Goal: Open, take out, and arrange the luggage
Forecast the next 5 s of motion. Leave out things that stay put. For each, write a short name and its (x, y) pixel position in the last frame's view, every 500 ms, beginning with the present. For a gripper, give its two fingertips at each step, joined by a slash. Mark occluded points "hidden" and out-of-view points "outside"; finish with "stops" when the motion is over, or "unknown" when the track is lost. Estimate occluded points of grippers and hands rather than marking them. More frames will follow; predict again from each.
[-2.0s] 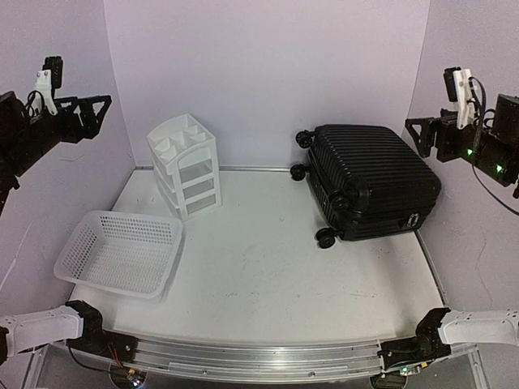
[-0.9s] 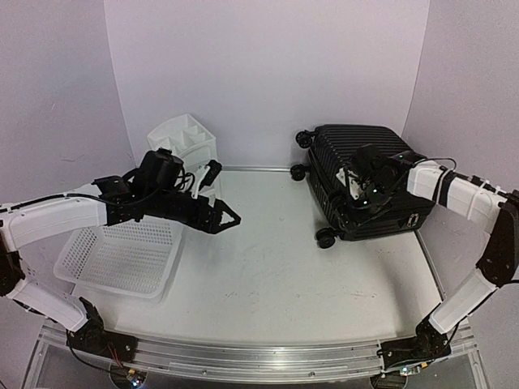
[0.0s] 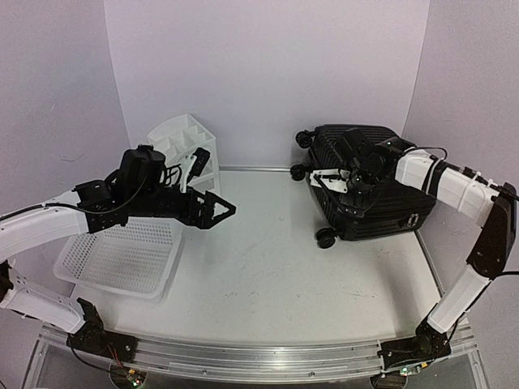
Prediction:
black ribbed suitcase: (370, 182) (370, 182) (364, 182) (341, 189) (324, 192) (312, 192) (301, 191) (273, 192) (261, 193) (260, 193) (265, 193)
robot's left gripper: (212, 202)/(234, 210) (212, 202)/(234, 210) (211, 202)/(234, 209) (209, 200)/(233, 208) (206, 202)/(231, 208) (218, 211)/(244, 218) (233, 214)/(258, 221) (235, 215)/(261, 220) (230, 183)/(260, 188) (201, 167)/(231, 170) (202, 173)/(231, 174)
robot's right gripper: (346, 210)/(351, 181) (342, 216)/(342, 193) (341, 203)/(340, 191) (293, 204)/(294, 195) (247, 213)/(264, 191) (344, 212)/(374, 207) (365, 193)/(388, 206) (315, 203)/(337, 212) (343, 188)/(368, 197) (319, 198)/(340, 211) (316, 197)/(337, 210)

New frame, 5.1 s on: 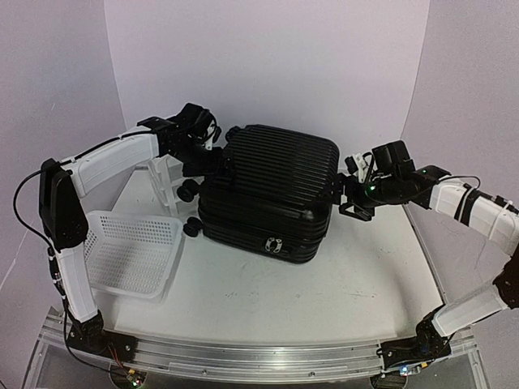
black ribbed suitcase: (267, 193) (294, 196) (298, 198) (294, 198) (289, 198) (289, 198) (289, 198) (288, 198) (287, 198) (281, 199) (277, 199)
robot's left gripper: (209, 176)/(238, 175) (242, 195)/(274, 205) (279, 246)/(308, 261) (295, 267)/(313, 276) (296, 255)/(305, 258) (303, 249)/(310, 252) (301, 248)/(310, 252) (299, 249)/(299, 249) (257, 241)/(258, 241) (216, 233)/(216, 233) (209, 219)/(230, 232)
robot's right gripper: (317, 198)/(339, 211) (341, 211)/(369, 217) (343, 212)/(371, 217) (339, 210)/(366, 218) (336, 209)/(362, 218) (336, 209)/(362, 218) (336, 209)/(362, 218) (335, 209)/(361, 218) (339, 212)/(366, 218) (343, 208)/(373, 201) (290, 220)/(318, 203)

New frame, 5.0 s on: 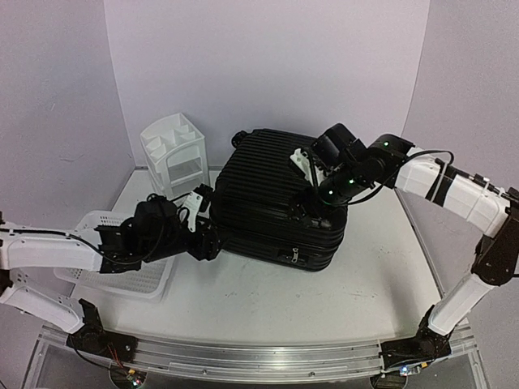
black ribbed suitcase: (277, 199) (277, 199) (301, 199) (344, 200) (346, 200) stops
robot's left gripper: (210, 222)/(231, 234) (192, 170)/(219, 175) (215, 193)/(234, 194) (289, 240)/(304, 240) (283, 231)/(295, 227) (294, 215)/(302, 214) (300, 231)/(305, 227) (302, 232)/(306, 226) (294, 235)/(298, 224) (269, 239)/(280, 259) (308, 258)/(326, 279)
robot's right gripper: (291, 218)/(319, 202) (297, 225)/(325, 208) (303, 226)/(332, 209) (315, 226)/(345, 208) (333, 251)/(344, 213) (315, 244)/(320, 203) (311, 251)/(313, 213) (299, 245)/(305, 210) (299, 240)/(304, 214) (301, 241)/(305, 215) (298, 238)/(304, 215)

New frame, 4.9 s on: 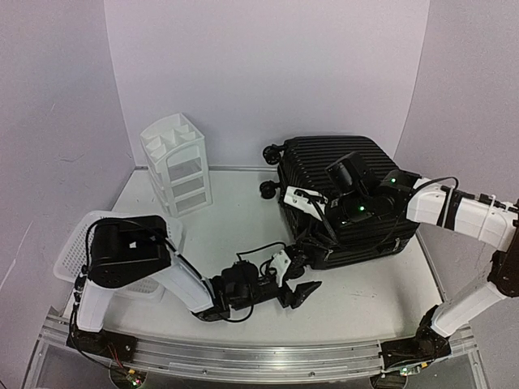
black ribbed suitcase: (348, 201) (349, 200) (349, 200) (349, 200) (349, 200) (349, 200) (349, 200) (349, 200) (349, 199) (342, 196) (338, 195)
robot's left gripper: (304, 261)/(320, 283) (319, 253)/(332, 262) (323, 248)/(328, 250) (321, 250)/(327, 253) (322, 254)/(325, 255) (321, 255)/(324, 257) (319, 255)/(326, 259) (322, 255)/(323, 256) (303, 253)/(303, 253) (277, 229)/(277, 229) (252, 221)/(273, 230)
robot's right gripper: (299, 238)/(305, 215) (294, 234)/(303, 213) (292, 232)/(302, 212) (292, 231)/(302, 211) (292, 231)/(302, 211) (292, 230)/(302, 211) (292, 230)/(302, 211) (292, 230)/(302, 211) (291, 229)/(302, 209) (307, 215)/(307, 215) (314, 212)/(336, 193)

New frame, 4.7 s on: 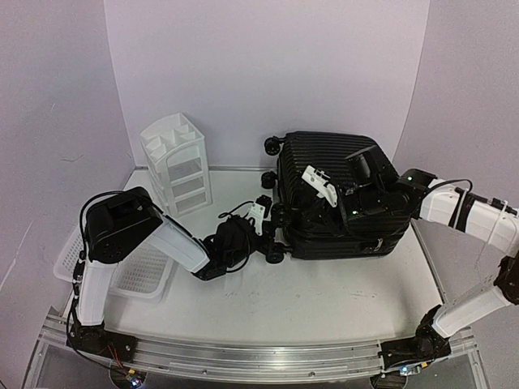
black ribbed suitcase: (340, 195) (337, 195) (334, 195) (307, 194) (290, 193) (285, 192) stops
robot's left gripper: (275, 224)/(275, 224) (246, 213)/(269, 223) (280, 212)/(298, 221) (243, 213)/(269, 222) (223, 201)/(250, 213) (253, 240)/(273, 263) (291, 248)/(307, 263) (290, 234)/(305, 243) (287, 246)/(305, 259) (292, 240)/(304, 247) (295, 242)/(296, 242)
robot's right gripper: (305, 219)/(306, 218) (363, 165)/(391, 163) (380, 172)/(400, 188) (342, 180)/(365, 192) (328, 200)/(349, 210) (338, 195)/(363, 203) (344, 194)/(368, 205) (349, 190)/(373, 203) (359, 188)/(377, 207) (359, 187)/(378, 206) (364, 184)/(380, 206)

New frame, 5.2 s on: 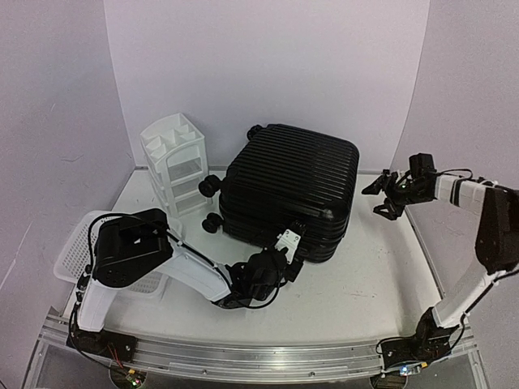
robot's left gripper: (296, 243)/(296, 244) (297, 246)/(297, 246) (298, 246)/(298, 246) (298, 242)/(299, 242) (300, 243)/(300, 244) (300, 244)/(300, 244) (301, 245)/(301, 245) (326, 262)/(327, 263) (303, 269)/(318, 287) (262, 213)/(284, 223) (244, 217)/(269, 219)
robot's right gripper: (363, 192)/(374, 209) (353, 190)/(358, 200) (349, 197)/(351, 204) (349, 209)/(349, 209) (355, 216)/(360, 228) (346, 205)/(354, 214) (345, 215)/(346, 215) (351, 226)/(352, 227) (356, 234)/(377, 242) (329, 275)/(349, 270) (319, 258)/(335, 254)

